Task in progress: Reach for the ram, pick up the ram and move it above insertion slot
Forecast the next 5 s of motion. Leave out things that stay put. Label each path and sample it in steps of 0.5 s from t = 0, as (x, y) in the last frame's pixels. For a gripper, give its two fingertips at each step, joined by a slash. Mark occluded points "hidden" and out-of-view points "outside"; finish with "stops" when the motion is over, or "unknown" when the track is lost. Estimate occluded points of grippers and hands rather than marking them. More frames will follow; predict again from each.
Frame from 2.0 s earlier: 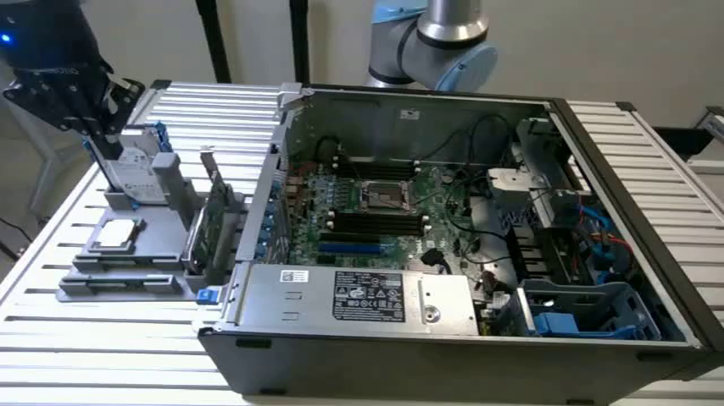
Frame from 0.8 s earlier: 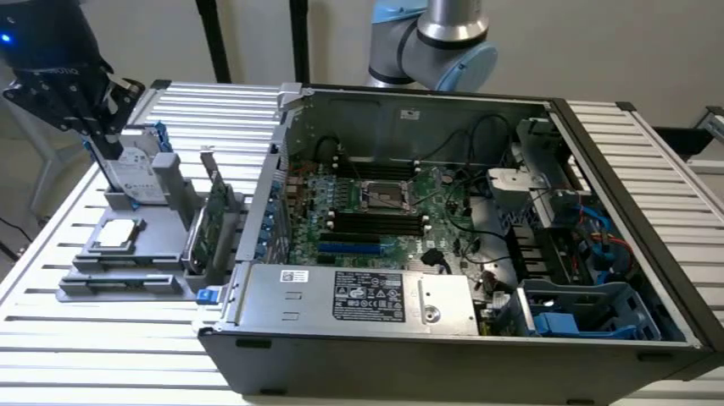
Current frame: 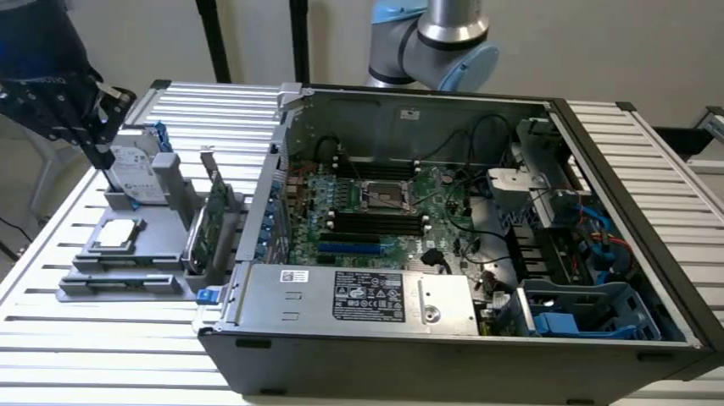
black robot gripper: (101, 168)/(110, 162) (89, 182)/(98, 175) (79, 189)/(89, 182) (70, 192)/(81, 185) stops

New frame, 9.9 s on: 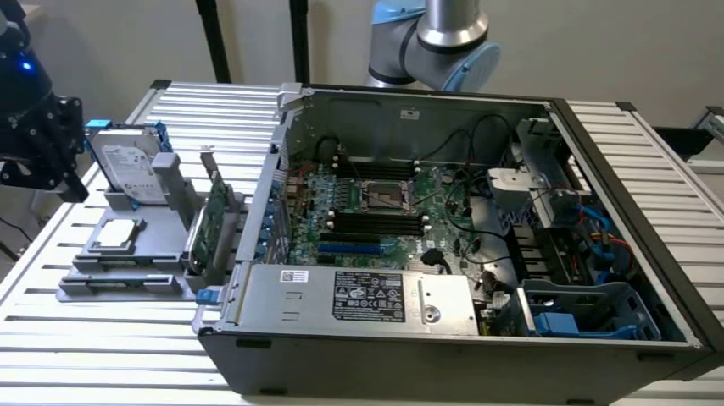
black robot gripper: (75, 202)/(85, 195) (75, 207)/(86, 197) (76, 212)/(87, 199) (76, 216)/(89, 200) (77, 221)/(90, 202) (79, 228)/(92, 207) (82, 235)/(94, 214) (85, 242)/(96, 221) (88, 250)/(99, 227) (91, 256)/(102, 233) (95, 261)/(105, 238)

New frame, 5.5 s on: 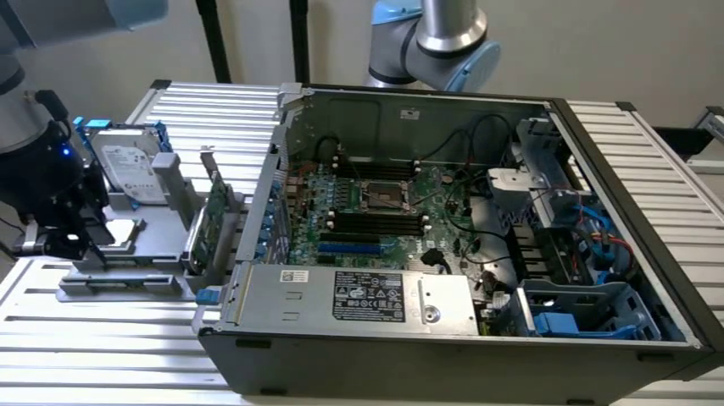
black robot gripper: (98, 266)/(109, 242) (102, 270)/(112, 247) (106, 274)/(115, 251) (109, 278)/(118, 255) (113, 282)/(122, 259) (115, 286)/(124, 263) (119, 290)/(128, 268) (122, 292)/(130, 271) (124, 293)/(131, 272) (125, 292)/(131, 274) (127, 287)/(130, 278)

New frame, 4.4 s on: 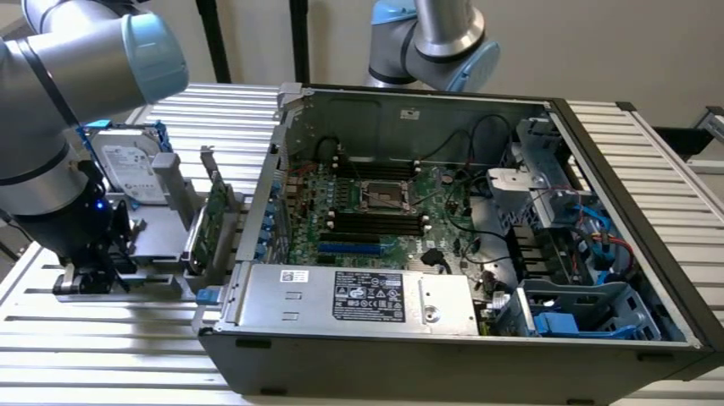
green RAM stick: (118, 284) (118, 283) (118, 283) (118, 283) (118, 283) (117, 282) (115, 280) (114, 278) (112, 275) (111, 273) (109, 263)
black robot gripper: (124, 293)/(131, 273) (127, 288)/(131, 277) (128, 285)/(130, 280) (128, 285)/(130, 280) (128, 285)/(130, 280) (127, 284)/(129, 279) (125, 282)/(128, 276) (124, 280)/(126, 274) (122, 277)/(124, 272) (120, 275)/(122, 270) (117, 265)/(119, 259)

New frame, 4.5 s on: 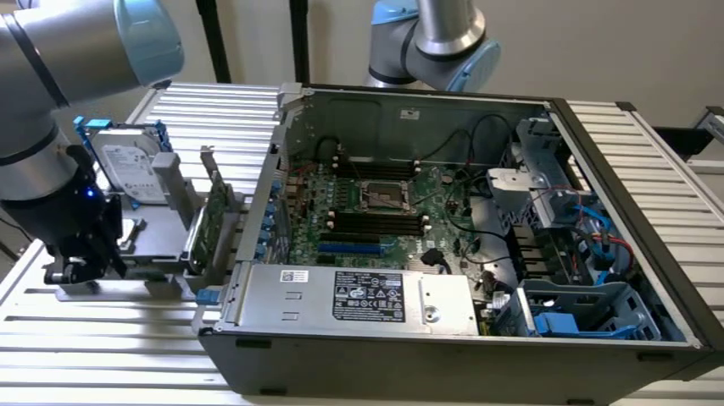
green RAM stick: (111, 273) (109, 263) (107, 253) (105, 243) (105, 232) (117, 217) (129, 203) (141, 188) (153, 174) (176, 171) (199, 169)
black robot gripper: (120, 275)/(122, 270) (117, 265)/(119, 259) (114, 254)/(116, 249) (111, 244)/(113, 238) (111, 233)/(113, 227) (124, 219)/(127, 213) (138, 204)/(140, 199) (151, 190)/(153, 185) (164, 176)/(166, 170) (187, 174)/(189, 169) (210, 173)/(212, 167)

